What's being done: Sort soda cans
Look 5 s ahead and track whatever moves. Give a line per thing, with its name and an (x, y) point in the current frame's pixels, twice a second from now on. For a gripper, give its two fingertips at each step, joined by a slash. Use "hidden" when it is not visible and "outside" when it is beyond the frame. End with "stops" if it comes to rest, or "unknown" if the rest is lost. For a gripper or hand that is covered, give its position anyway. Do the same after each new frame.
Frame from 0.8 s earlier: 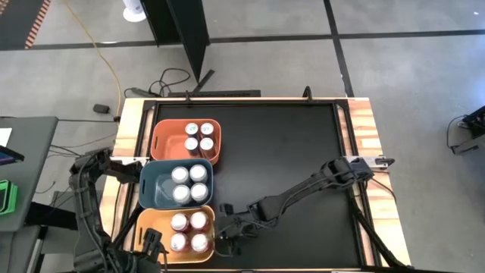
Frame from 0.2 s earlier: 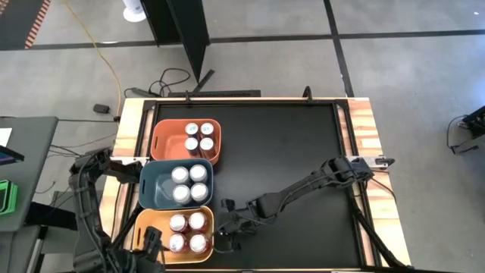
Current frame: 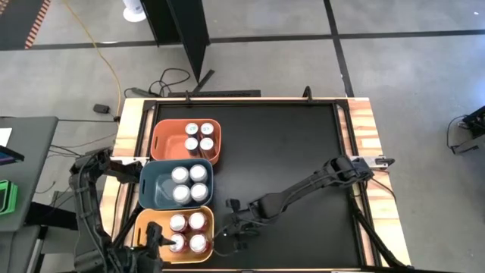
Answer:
left gripper: (176, 242)/(175, 243) (180, 252)/(178, 258) (194, 240)/(197, 245) (182, 219)/(182, 222) (173, 199)/(173, 202) (169, 189)/(169, 191) (172, 185)/(171, 187) (176, 184)/(176, 185) stops
right gripper: (217, 231)/(217, 234) (226, 234)/(226, 237) (222, 237)/(222, 239) (244, 212)/(244, 213) (271, 191)/(271, 193) (292, 180)/(292, 182) (297, 177)/(297, 179) (298, 178)/(298, 179) (297, 179)/(297, 181) stops

